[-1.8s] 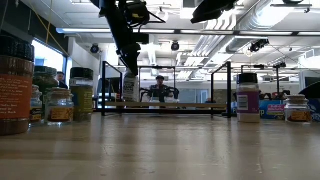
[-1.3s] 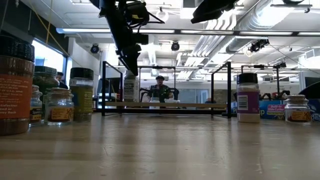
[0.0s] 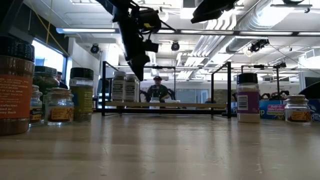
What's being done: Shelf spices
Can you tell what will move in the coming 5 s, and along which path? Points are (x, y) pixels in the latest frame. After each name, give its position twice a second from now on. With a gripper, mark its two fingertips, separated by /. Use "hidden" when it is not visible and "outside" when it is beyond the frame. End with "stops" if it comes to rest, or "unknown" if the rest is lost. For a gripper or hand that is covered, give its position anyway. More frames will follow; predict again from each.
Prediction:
bagel sesame seasoning jar: (118, 87) (118, 87) (120, 87) (125, 87) (128, 87) stops
purple-label spice jar: (248, 98) (248, 98) (248, 98) (248, 98) (248, 98) (248, 98) (248, 98) (248, 98) (248, 98) (226, 84) (174, 73)
robot's left gripper: (141, 80)/(142, 80) (132, 55)/(133, 55) (120, 68)/(121, 69) (124, 71)/(125, 71) (128, 71)/(128, 71) (130, 65)/(130, 66) (128, 26)/(129, 25) (114, 36)/(115, 36) (112, 36)/(113, 36) (113, 36)/(114, 35) (109, 33)/(111, 32)
robot's right gripper: (192, 16)/(191, 22) (193, 17)/(191, 22) (193, 17)/(191, 22) (193, 17)/(191, 22) (193, 17)/(191, 22) (193, 17)/(191, 22) (229, 37)/(221, 41) (249, 54)/(238, 57) (252, 75)/(240, 77) (241, 85)/(235, 87) (167, 57)/(168, 58)

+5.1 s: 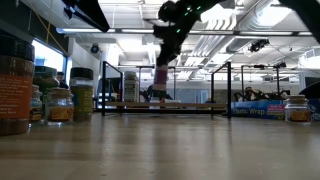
purple-label spice jar: (161, 78) (155, 87) stops
robot's left gripper: (108, 31)/(109, 30) (108, 30)/(109, 28) (109, 30)/(110, 29) (108, 31)/(109, 29) (106, 36)/(108, 35) (108, 38)/(110, 38) (108, 38)/(110, 38) (108, 38)/(110, 38) (108, 38)/(110, 37) (97, 36)/(98, 35) (84, 42)/(84, 37)
robot's right gripper: (157, 67)/(160, 68) (151, 82)/(154, 84) (150, 83)/(155, 85) (147, 64)/(151, 66) (142, 72)/(143, 73) (131, 90)/(137, 89) (129, 89)/(135, 90) (125, 84)/(130, 84) (122, 67)/(127, 70) (171, 27)/(169, 29) (186, 15)/(180, 23)

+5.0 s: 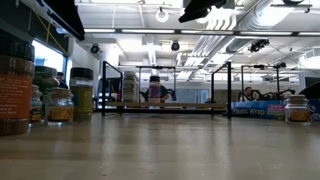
green-label spice jar: (81, 94) (81, 94) (82, 94) (123, 83) (154, 97) (161, 100) (161, 100) (161, 100) (153, 82) (151, 81) (153, 86)
robot's left gripper: (85, 40)/(85, 36) (83, 71)/(79, 65) (90, 80)/(86, 78) (134, 68)/(136, 62) (161, 84)/(166, 83) (155, 66)/(161, 63) (128, 28)/(136, 24) (123, 22)/(132, 17) (119, 12)/(128, 5) (117, 4)/outside (117, 4)/outside
robot's right gripper: (185, 14)/(180, 22) (186, 16)/(181, 24) (186, 16)/(181, 24) (189, 7)/(186, 15) (191, 17)/(188, 24) (178, 48)/(179, 53) (157, 77)/(161, 78) (156, 86)/(160, 86) (150, 72)/(153, 74) (148, 71)/(153, 73) (147, 74)/(153, 75)

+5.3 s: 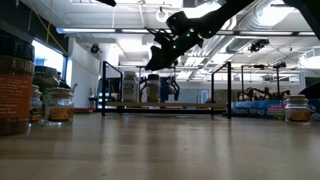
red-brown spice jar: (9, 85) (9, 85) (9, 85) (9, 85) (13, 85) (27, 87) (46, 88) (73, 89) (108, 84) (145, 76) (153, 83)
robot's left gripper: (117, 4)/outside (117, 4)/outside (117, 4)/outside (100, 17)/(103, 4) (26, 54)/outside (51, 54)/(31, 45) (59, 65)/(31, 59) (91, 78)/(74, 74) (132, 52)/(129, 48) (152, 65)/(155, 63) (151, 75)/(156, 76)
robot's right gripper: (146, 68)/(151, 69) (150, 77)/(151, 77) (149, 78)/(150, 77) (148, 61)/(148, 61) (152, 63)/(152, 63) (155, 66)/(155, 66) (161, 58)/(161, 58) (180, 49)/(179, 49) (206, 23)/(205, 24) (208, 17)/(207, 18) (208, 18)/(208, 18)

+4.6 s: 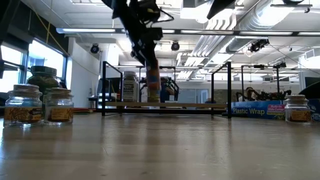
red-brown spice jar: (153, 75) (153, 85) (153, 87) stops
robot's left gripper: (153, 70)/(156, 68) (152, 72)/(157, 74) (147, 30)/(153, 32) outside outside outside outside outside (130, 6)/(134, 7) (128, 10)/(132, 13) (127, 10)/(131, 13)
robot's right gripper: (208, 18)/(207, 18) (208, 18)/(208, 18) (186, 26)/(186, 26) (153, 62)/(153, 63) (148, 82)/(149, 83) (151, 83)/(152, 83) (150, 74)/(150, 74) (194, 31)/(193, 32) outside outside outside

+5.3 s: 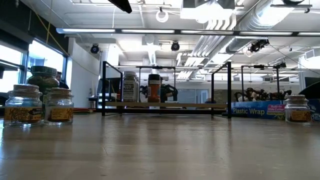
yellow-orange spice jar: hidden hidden (229, 44) (172, 82) (143, 96) (139, 98) (139, 98) (140, 98) (138, 103) (139, 111) (162, 111)
robot's left gripper: (127, 10)/(132, 12) (127, 10)/(132, 12) (118, 9)/(123, 11) (88, 7)/(93, 8) (83, 2)/outside (88, 27)/(94, 25) (142, 55)/(143, 51) (143, 78)/(140, 78) (143, 76)/(141, 75) (111, 105)/(114, 99) (146, 106)/(148, 99)
robot's right gripper: outside outside (264, 12)/(257, 24) (168, 80)/(169, 83) (153, 67)/(156, 72) (209, 33)/(200, 42) (232, 37)/(234, 43) (225, 32)/(227, 40) (225, 31)/(226, 40) (207, 39)/(212, 48) (166, 92)/(176, 105)

